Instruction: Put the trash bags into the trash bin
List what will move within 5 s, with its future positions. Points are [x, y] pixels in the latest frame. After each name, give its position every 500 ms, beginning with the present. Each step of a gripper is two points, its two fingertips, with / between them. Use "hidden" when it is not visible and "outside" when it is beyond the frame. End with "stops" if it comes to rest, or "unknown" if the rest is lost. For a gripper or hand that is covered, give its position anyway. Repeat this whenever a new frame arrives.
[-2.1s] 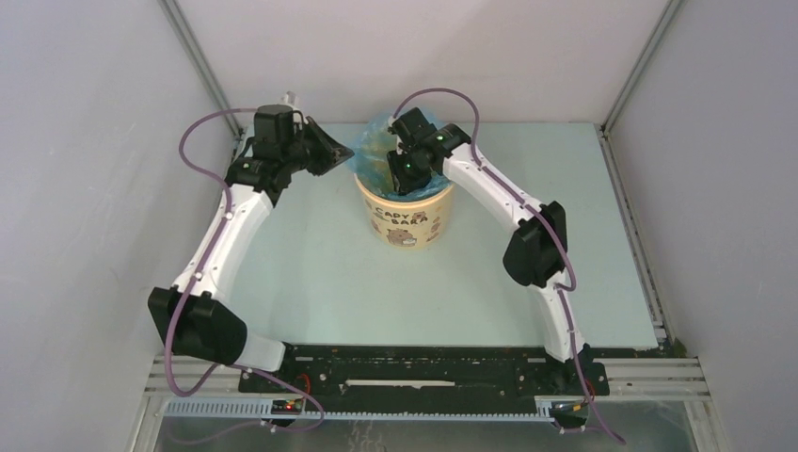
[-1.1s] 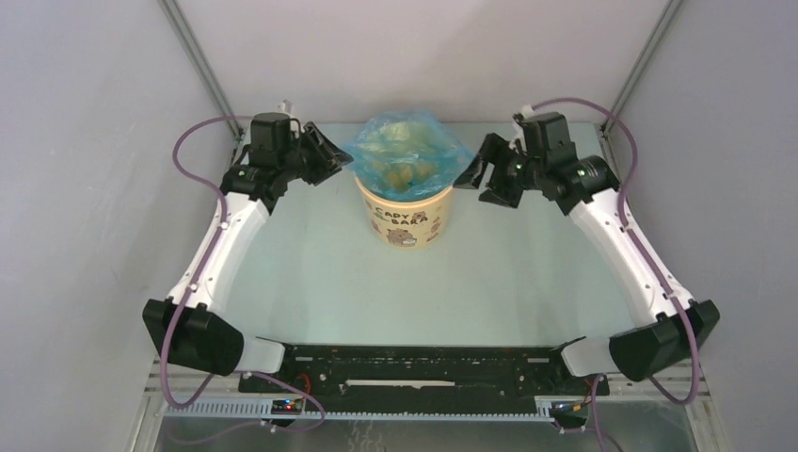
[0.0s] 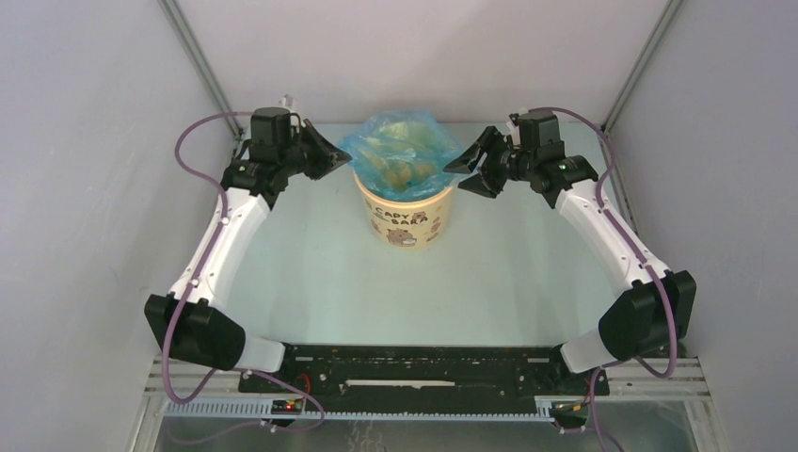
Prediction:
robot's left gripper: [349, 157]/[349, 157] [349, 156]/[349, 156] [336, 163]/[336, 163] [335, 192]/[335, 192] [336, 195]/[336, 195] [311, 188]/[334, 180] [315, 185]/[340, 174] [312, 185]/[341, 174] [319, 176]/[350, 168] [329, 162]/[356, 156] [330, 144]/[351, 138]
robot's right gripper: [446, 169]/[459, 184] [452, 174]/[456, 179] [466, 183]/[466, 183] [473, 201]/[473, 201] [474, 200]/[474, 200] [476, 192]/[500, 195] [429, 183]/[451, 166] [411, 177]/[426, 158] [414, 133]/[414, 133] [429, 119]/[429, 119] [436, 113]/[436, 113]

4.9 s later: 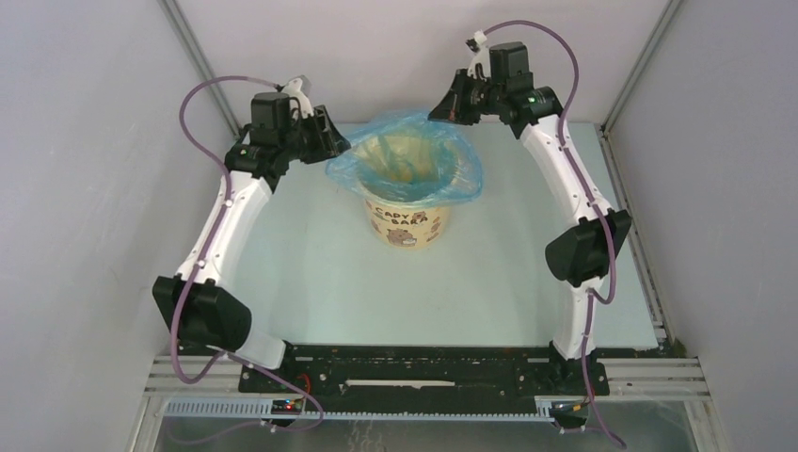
blue plastic trash bag: [409, 161] [410, 159] [408, 154] [411, 157] [412, 159] [412, 160] [409, 160] [410, 162] [409, 172] [411, 177] [414, 179]
robot's left gripper: [334, 148]/[349, 145] [346, 142]/[347, 142] [346, 130]/[346, 130] [356, 161]/[356, 161] [354, 172]/[354, 172] [337, 191]/[351, 173] [330, 184]/[337, 158] [350, 181]/[350, 180] [349, 208]/[349, 208] [354, 218]/[356, 215] [351, 207]/[357, 191]
robot's right gripper: [432, 117]/[432, 117] [439, 114]/[439, 114] [437, 111]/[437, 111] [439, 135]/[439, 135] [474, 125]/[485, 141] [470, 160]/[478, 179] [462, 162]/[467, 174] [463, 174]/[463, 174] [470, 193]/[470, 193] [467, 200]/[467, 200] [477, 166]/[483, 180]

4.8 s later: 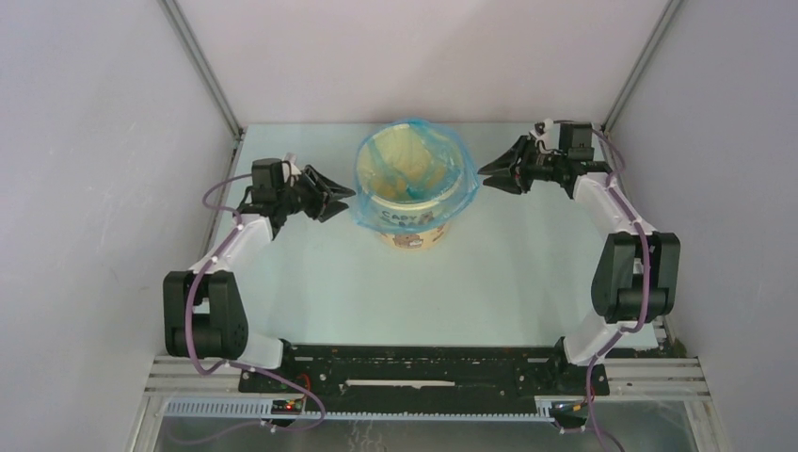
blue plastic trash bag: [414, 177] [413, 180] [412, 182] [411, 182] [407, 187] [409, 190] [413, 193] [415, 195] [416, 193] stops
cream capybara trash bin: [409, 186] [409, 186] [409, 186] [409, 186] [406, 191] [410, 193] [416, 196] [420, 197] stops
robot's left gripper: [348, 204]/[353, 193] [354, 208]/[360, 192] [351, 213]/[360, 198] [334, 199]/[347, 178] [356, 184]/[362, 165] [369, 188]/[369, 187] [370, 195]/[371, 194] [370, 206]/[371, 205] stops
robot's right gripper: [478, 172]/[482, 182] [463, 160]/[467, 173] [461, 188]/[463, 191] [470, 151]/[478, 164] [447, 164]/[450, 172] [453, 183]/[454, 184] [483, 129]/[501, 138] [400, 177]/[421, 170] [411, 216]/[417, 214] [408, 217]/[424, 212] [407, 187]/[428, 181]

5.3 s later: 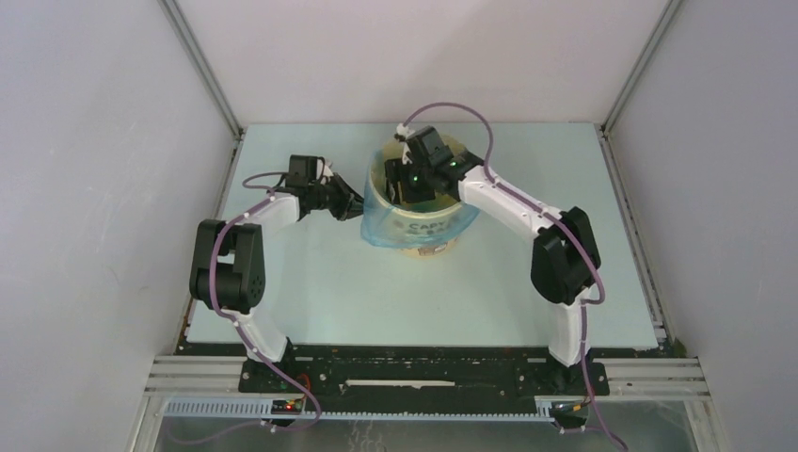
robot's left gripper: [375, 208]/[375, 208] [377, 207]/[377, 207] [377, 207]/[377, 207] [379, 206]/[379, 206] [378, 207]/[378, 207] [355, 209]/[365, 196] [339, 212]/[353, 197] [331, 219]/[347, 204] [331, 218]/[349, 202] [336, 205]/[355, 189] [334, 176]/[352, 161]
robot's right gripper: [386, 204]/[406, 201] [387, 227]/[412, 222] [399, 200]/[425, 196] [406, 234]/[430, 228] [402, 222]/[428, 217] [398, 192]/[426, 185] [419, 196]/[446, 190] [414, 203]/[440, 196] [426, 155]/[458, 149] [491, 222]/[521, 221] [436, 239]/[461, 233]

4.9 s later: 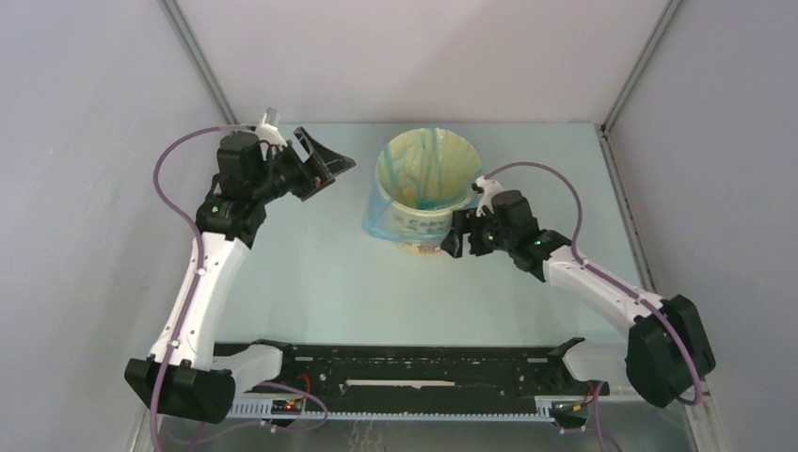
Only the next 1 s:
blue plastic trash bag: [424, 189] [382, 158] [370, 152]
cream capybara trash bin: [429, 191] [386, 161] [375, 156]
robot's left gripper: [335, 177]/[353, 161] [330, 173]/[348, 158] [303, 141]/[327, 132]
robot's right gripper: [443, 245]/[468, 239] [394, 208]/[420, 204] [425, 196]/[456, 196]

